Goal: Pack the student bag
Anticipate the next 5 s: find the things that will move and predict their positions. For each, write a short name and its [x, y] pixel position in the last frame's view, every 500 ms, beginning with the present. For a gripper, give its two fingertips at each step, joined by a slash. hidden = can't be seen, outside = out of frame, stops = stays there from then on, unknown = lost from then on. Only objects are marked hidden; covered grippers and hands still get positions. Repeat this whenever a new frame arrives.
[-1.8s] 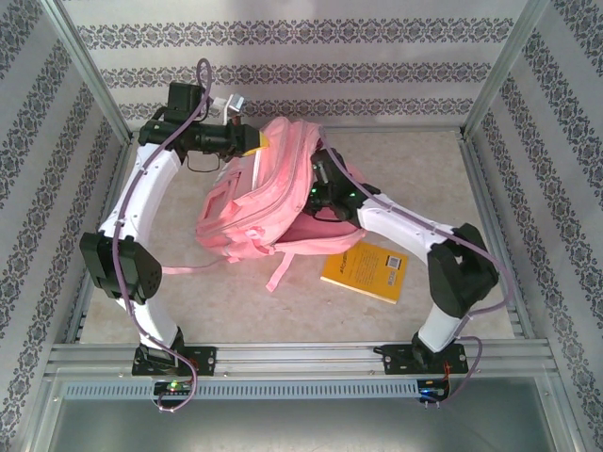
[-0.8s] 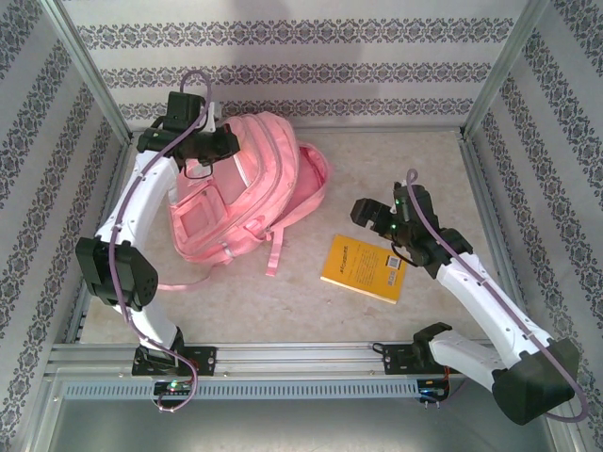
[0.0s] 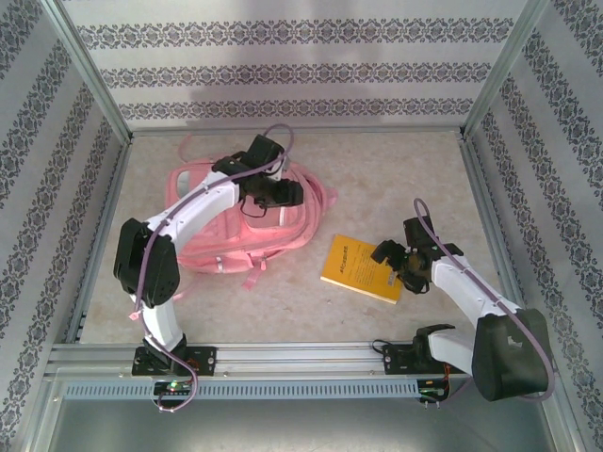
pink backpack: [245, 217] [250, 217] [249, 216] [235, 212] [227, 209] stops
yellow book: [365, 268] [353, 270] [348, 270] stops
robot's left gripper: [282, 202]/[299, 201] [286, 226]/[306, 225] [268, 191]/[287, 190] [237, 174]/[256, 172] [263, 200]/[282, 197] [301, 282]/[318, 280] [311, 278]/[328, 275] [312, 263]/[328, 258] [315, 261]/[328, 255] [325, 250]/[334, 245] [327, 249]/[328, 249]
robot's right gripper: [378, 259]/[403, 280] [356, 268]/[384, 283] [355, 250]/[384, 263] [354, 249]/[383, 262] [353, 243]/[384, 255] [337, 228]/[364, 241] [337, 234]/[363, 247] [341, 248]/[365, 262] stops

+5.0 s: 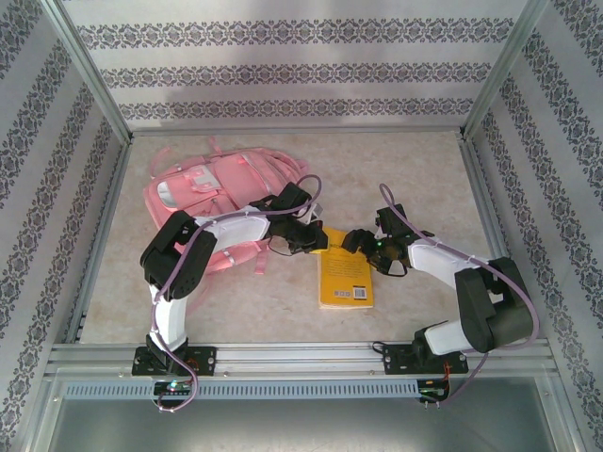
yellow book: [344, 268] [342, 269] [339, 270] [334, 238] [328, 222] [324, 221] [317, 216] [298, 190] [297, 184] [303, 188] [354, 206]
robot's left gripper: [327, 250]/[328, 249] [323, 254]/[323, 254] [321, 255]/[324, 254] [296, 230]/[316, 227] [299, 212]/[310, 208] [307, 203]/[307, 202] [300, 199]/[301, 199] [277, 183]/[277, 182] [275, 179]/[276, 178] [280, 185]/[281, 183] [256, 175]/[271, 165]
robot's right gripper: [345, 247]/[365, 261] [340, 250]/[355, 264] [344, 261]/[347, 263] [337, 225]/[340, 227] [330, 209]/[331, 210] [327, 210]/[328, 210] [333, 203]/[345, 207] [334, 208]/[339, 216] [325, 199]/[326, 207] [324, 201]/[324, 203] [369, 217]/[371, 219]

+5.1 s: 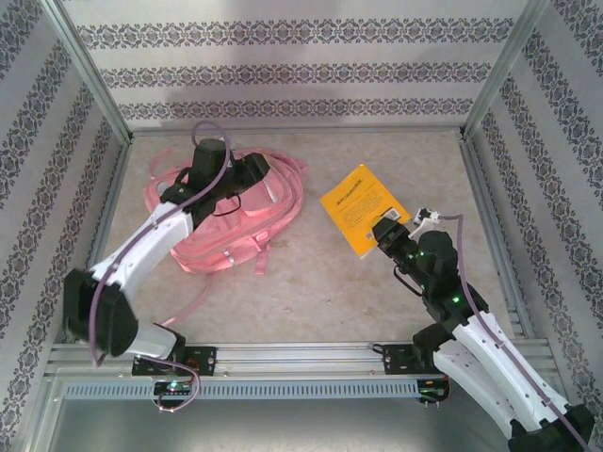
pink backpack: [225, 208] [225, 208] [227, 209] [236, 211] [249, 212] [266, 211] [284, 211] [294, 211] [294, 212] [294, 209] [299, 213]
yellow book: [365, 210] [372, 217] [372, 224] [383, 226] [384, 226] [368, 223] [352, 220] [342, 218] hidden hidden hidden
robot's left gripper: [251, 174]/[265, 165] [258, 183]/[264, 177] [261, 178]/[266, 174] [267, 173]/[268, 172] [304, 188]/[304, 187] [284, 159]/[285, 159] [289, 158]/[290, 158] [291, 158]/[291, 158] [294, 160]/[294, 160] [291, 156]/[292, 156] [304, 165]/[304, 165]
robot's right gripper: [374, 220]/[377, 223] [382, 227]/[385, 229] [379, 233]/[382, 235] [383, 237]/[386, 240] [405, 231]/[409, 233] [394, 227]/[398, 229] [355, 230]/[357, 232] [332, 222]/[334, 225] [300, 195]/[305, 201] [300, 179]/[321, 195] [376, 206]/[396, 217]

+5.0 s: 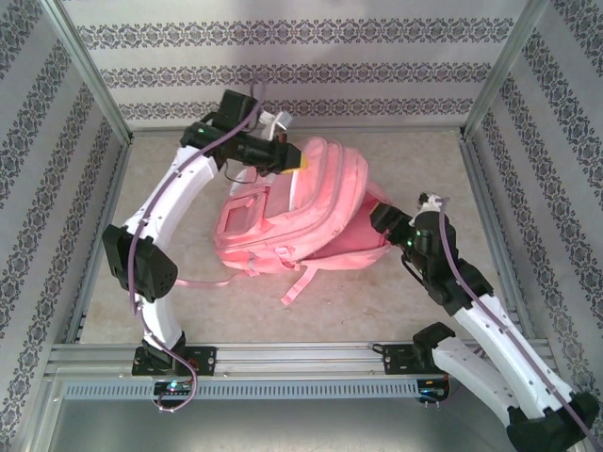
pink backpack: [299, 213] [295, 222] [278, 213] [274, 211] [274, 211] [274, 210] [273, 209] stops
robot's left gripper: [305, 166]/[305, 166] [327, 196]/[327, 196] [307, 185]/[307, 184] [308, 183]/[308, 182] [308, 183]/[309, 183] [308, 181]/[308, 181] [308, 181]/[308, 181] [300, 179]/[301, 179] [267, 190]/[280, 179] [224, 242]/[241, 230] [216, 242]/[232, 232]
robot's right gripper: [378, 207]/[397, 218] [385, 231]/[406, 245] [335, 245]/[355, 243] [299, 262]/[316, 255] [292, 269]/[307, 264] [287, 265]/[298, 262] [296, 261]/[298, 261] [299, 260]/[301, 260] [292, 260]/[293, 261] stops

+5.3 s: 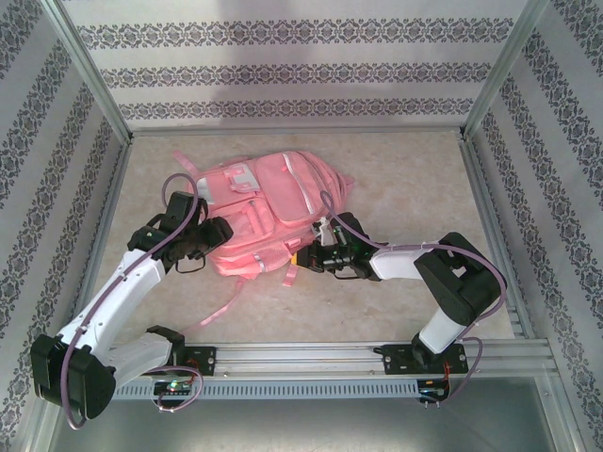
robot's left gripper: [212, 242]/[227, 232] [221, 241]/[224, 239] [221, 237]/[221, 237] [221, 236]/[221, 236] [219, 233]/[220, 233] stops
robot's right gripper: [293, 262]/[294, 262] [293, 263]/[294, 263] [299, 259]/[300, 260] [312, 256]/[313, 256] [321, 251]/[330, 253] [308, 261]/[322, 258] [304, 258]/[317, 254] [307, 260]/[322, 255] [311, 256]/[319, 252] [318, 255]/[320, 254] [324, 250]/[326, 249]

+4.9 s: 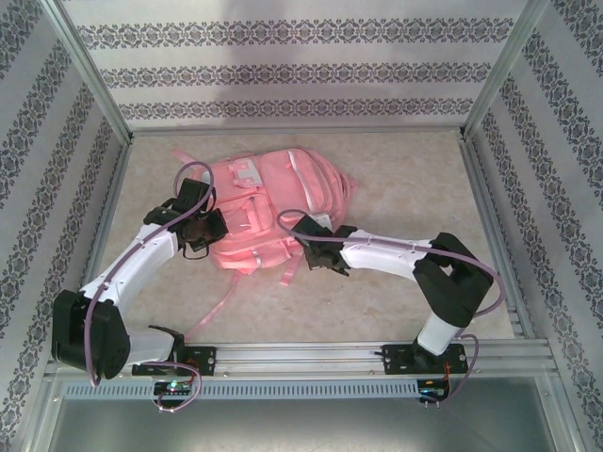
pink backpack: [270, 206] [280, 202] [287, 197] [283, 194] [276, 190] [276, 190] [275, 190] [273, 190] [286, 184] [293, 184] [298, 186]
robot's left gripper: [219, 232]/[219, 232] [221, 227]/[221, 227] [228, 199]/[241, 193] [217, 223]/[231, 212] [239, 243]/[249, 231] [256, 238]/[259, 235] [256, 236]/[257, 235] [252, 236]/[252, 235] [251, 219]/[255, 217] [237, 220]/[249, 210] [251, 233]/[262, 223]
robot's right gripper: [323, 251]/[325, 251] [336, 243]/[338, 243] [320, 260]/[321, 260] [284, 263]/[285, 263] [273, 260]/[275, 260] [273, 260]/[274, 260] [289, 260]/[291, 259] [320, 252]/[321, 252] [307, 257]/[308, 257] [276, 259]/[278, 259] [274, 258]/[275, 258]

